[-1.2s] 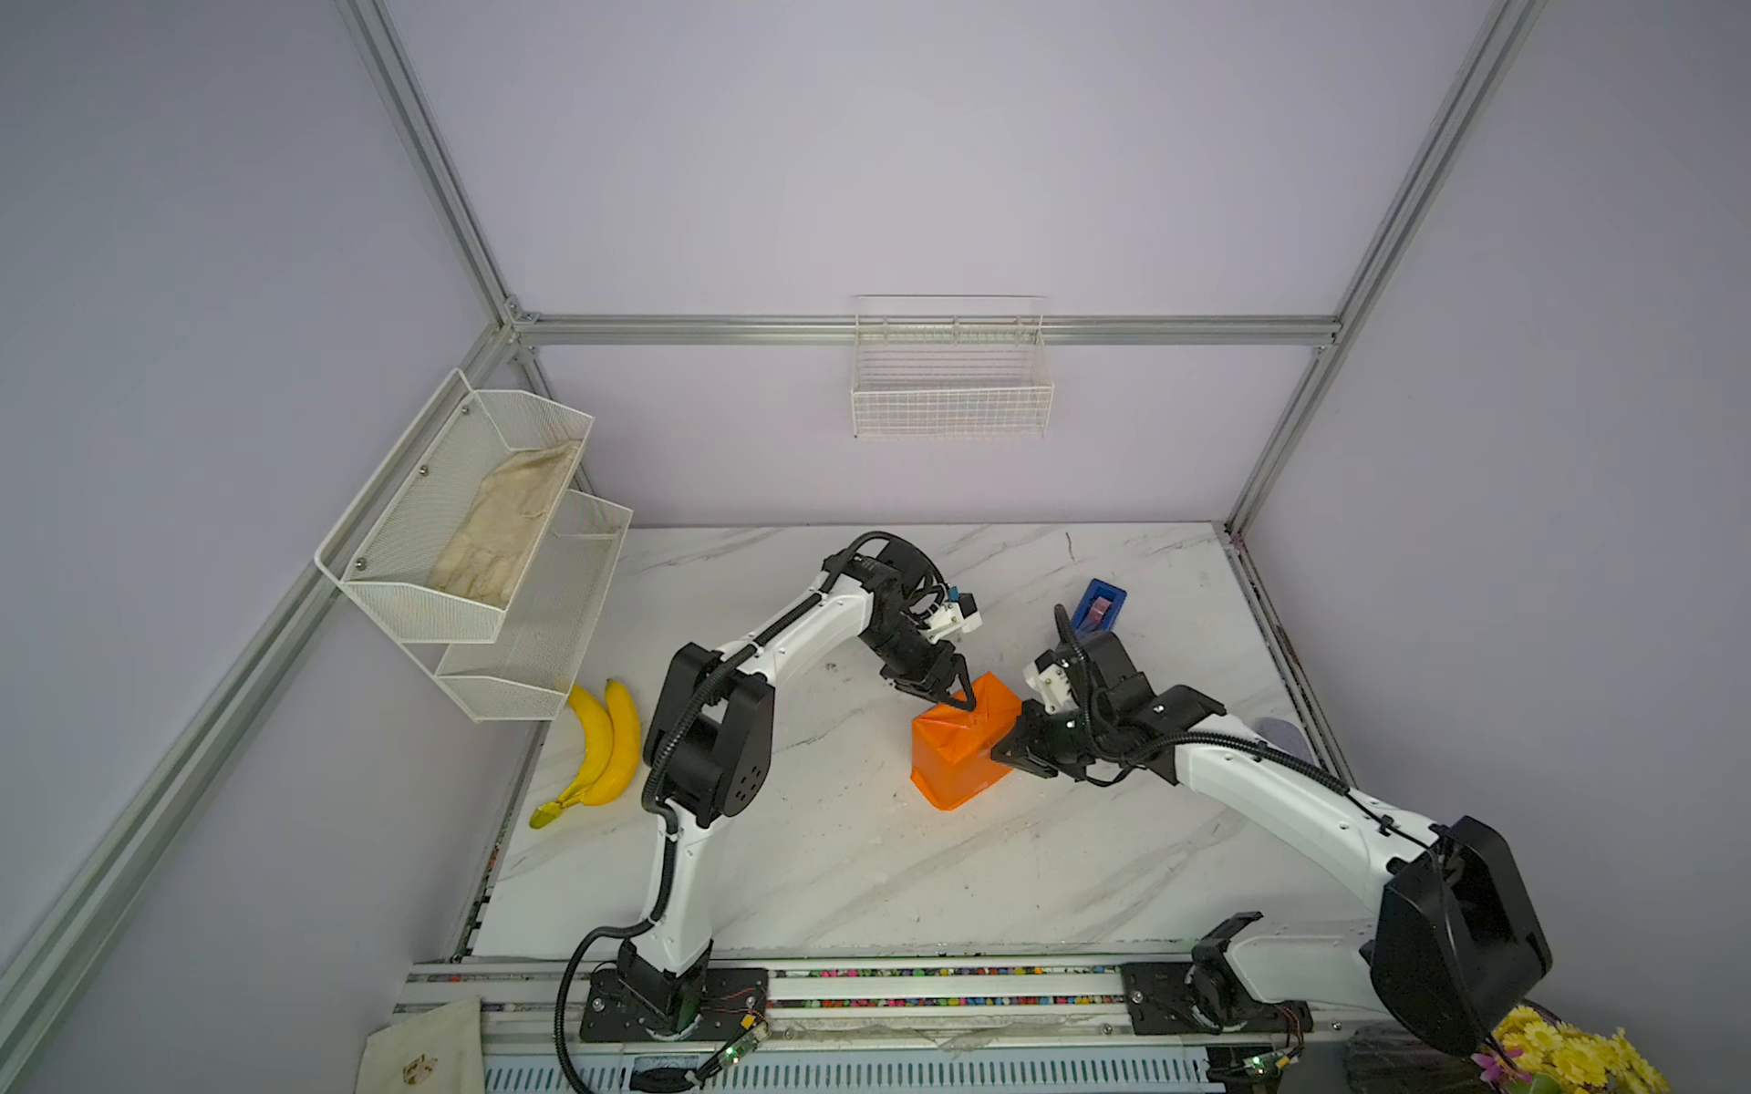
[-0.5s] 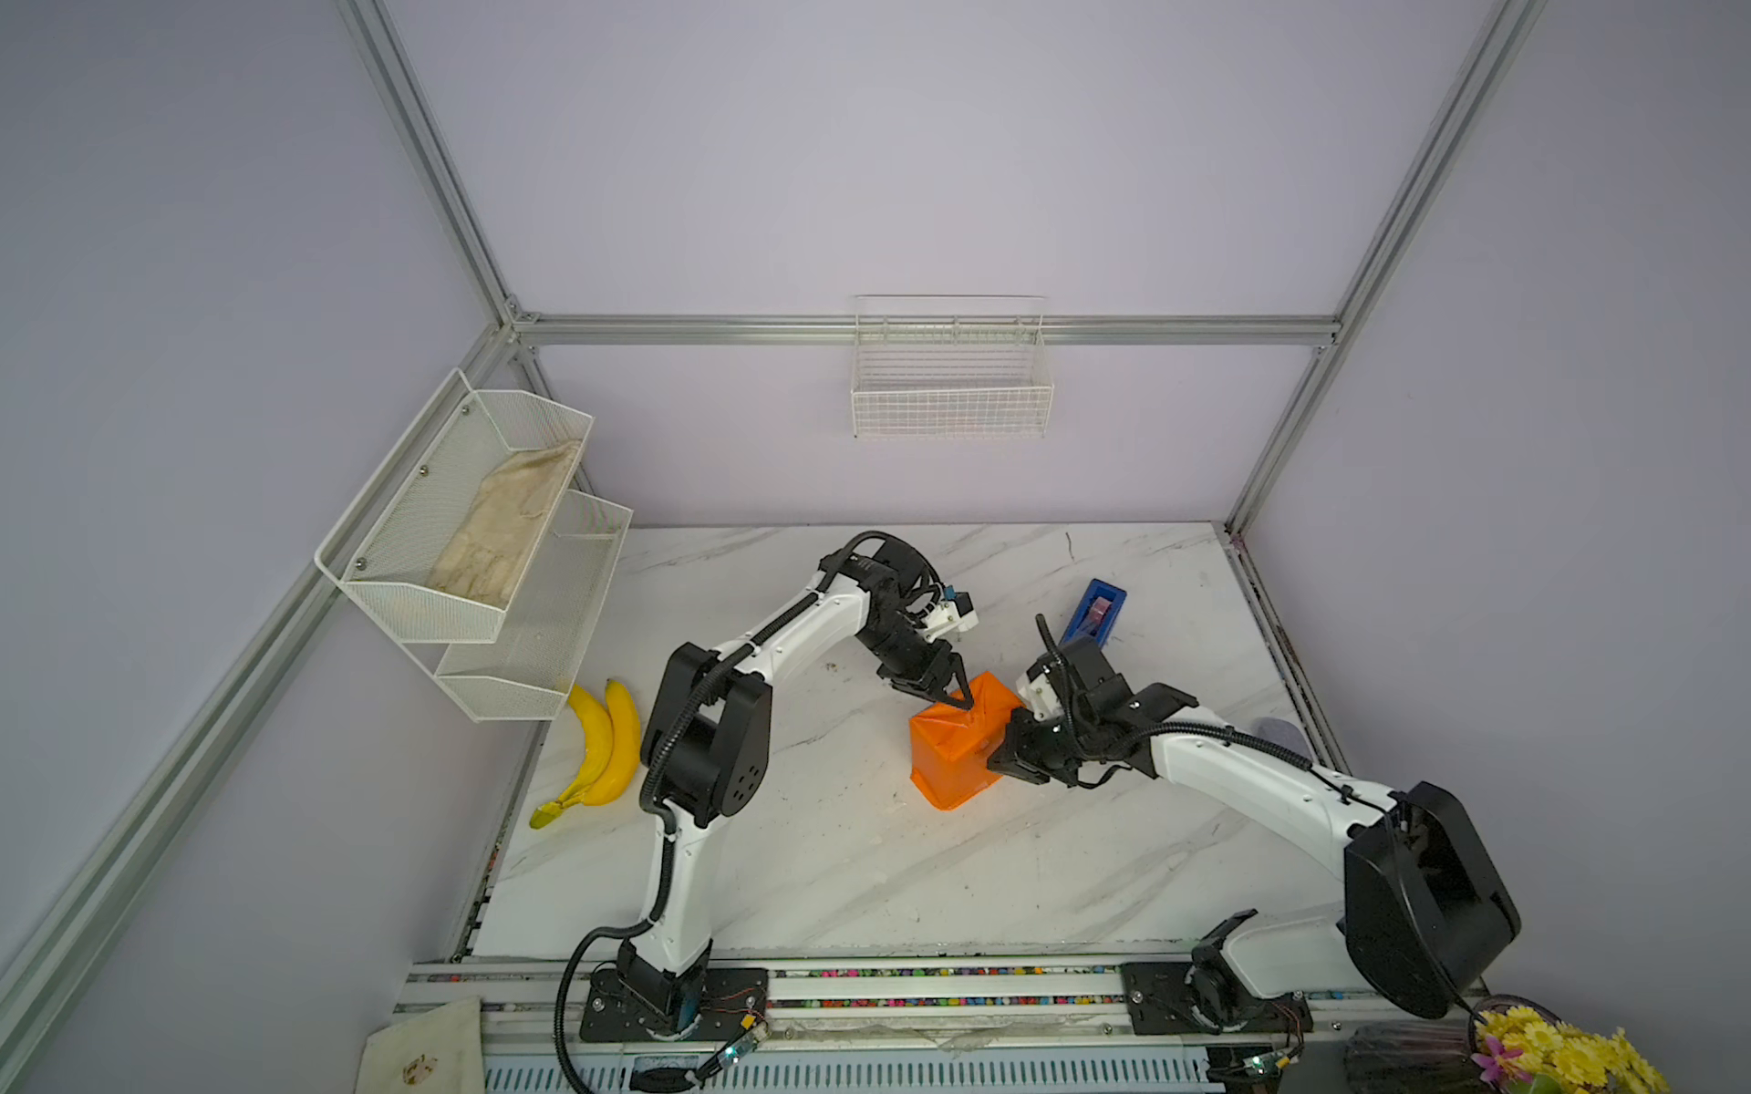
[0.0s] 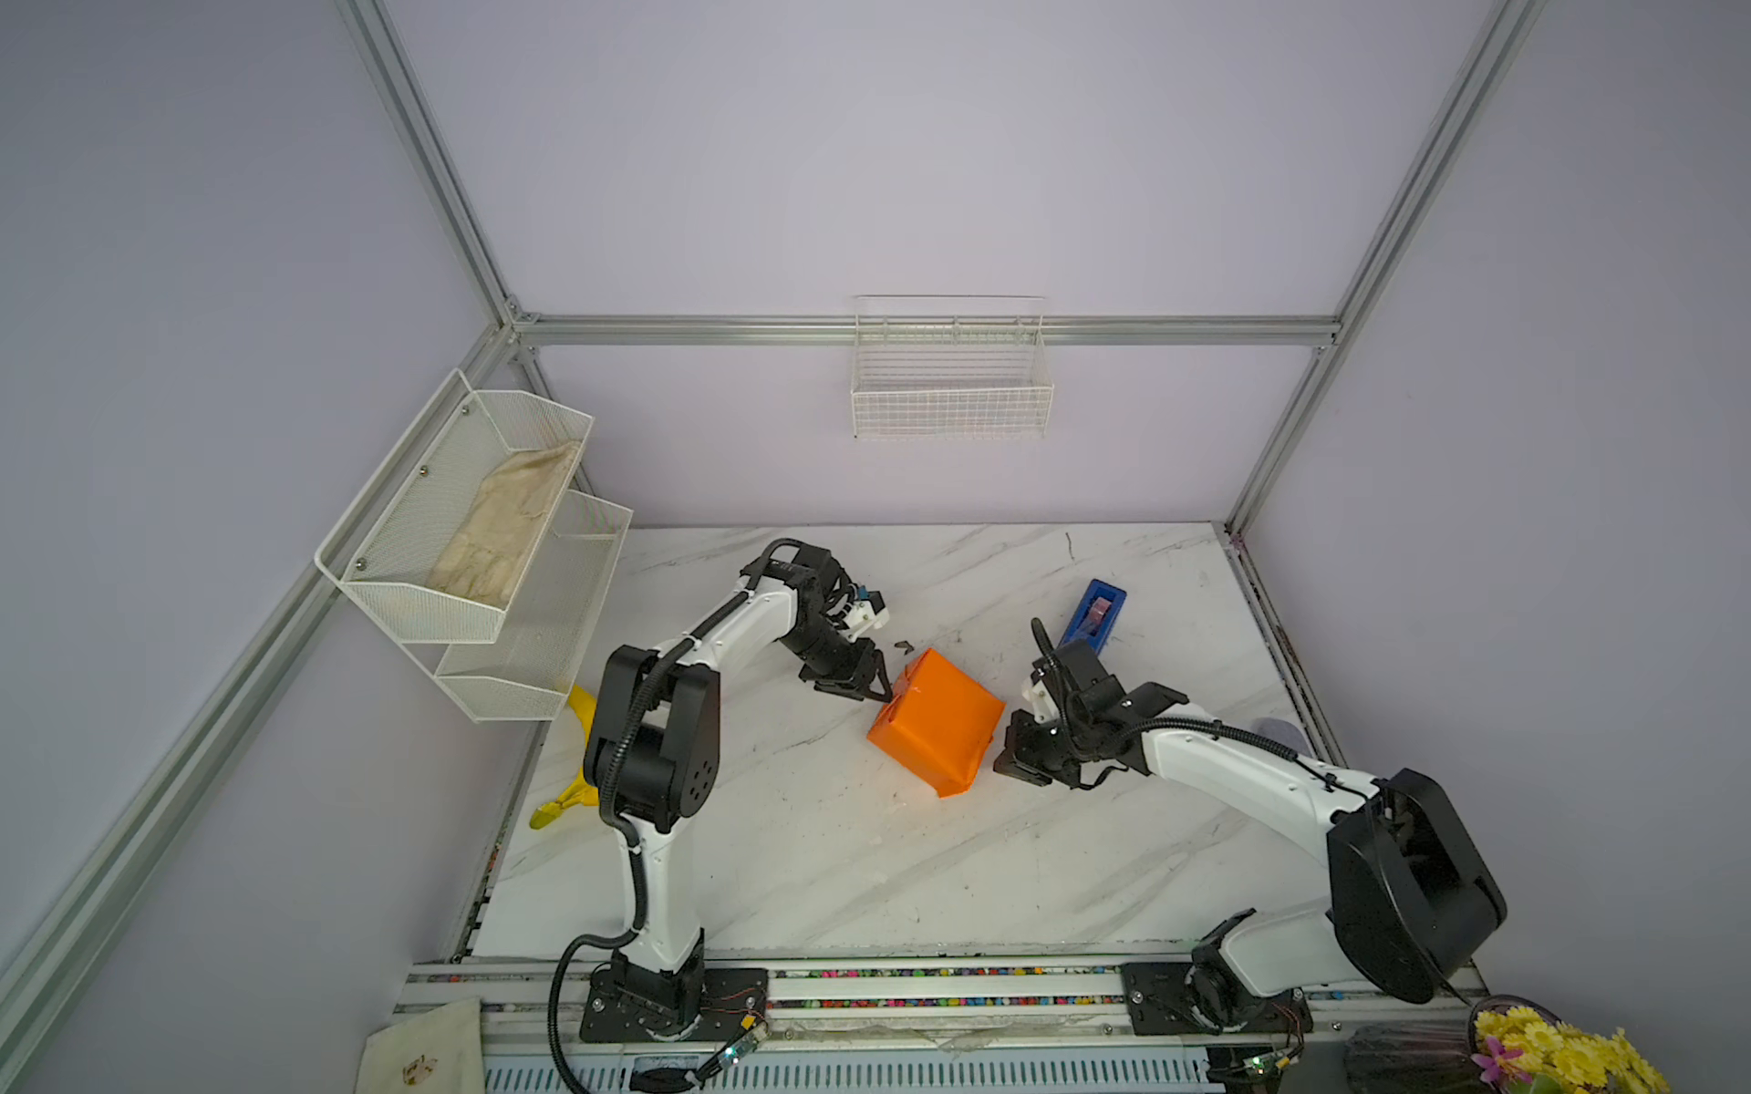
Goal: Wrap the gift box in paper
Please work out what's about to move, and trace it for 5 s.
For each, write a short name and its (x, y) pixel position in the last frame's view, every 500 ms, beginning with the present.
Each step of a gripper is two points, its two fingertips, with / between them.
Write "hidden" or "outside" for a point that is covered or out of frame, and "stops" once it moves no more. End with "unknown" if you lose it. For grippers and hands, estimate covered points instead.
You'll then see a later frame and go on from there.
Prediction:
orange wrapped gift box: (938, 719) (936, 728) (936, 730) (929, 721) (917, 676) stops
robot's left gripper: (871, 694)/(895, 696) (859, 728)/(884, 729) (869, 694)/(898, 690) (884, 714)/(907, 708) (871, 676)/(891, 668) (861, 665)/(887, 655) (748, 643)/(810, 639) (677, 679)/(744, 680) (683, 676)/(751, 678) (687, 672)/(755, 675) (670, 677)/(737, 674)
robot's right gripper: (995, 767)/(995, 767) (995, 766)/(999, 768) (974, 708)/(995, 726) (970, 706)/(979, 717) (946, 647)/(956, 658) (956, 632)/(968, 645) (1100, 579)/(1151, 607) (1140, 629)/(1202, 648) (1140, 644)/(1203, 661) (1126, 617)/(1189, 628) (1122, 621)/(1184, 631)

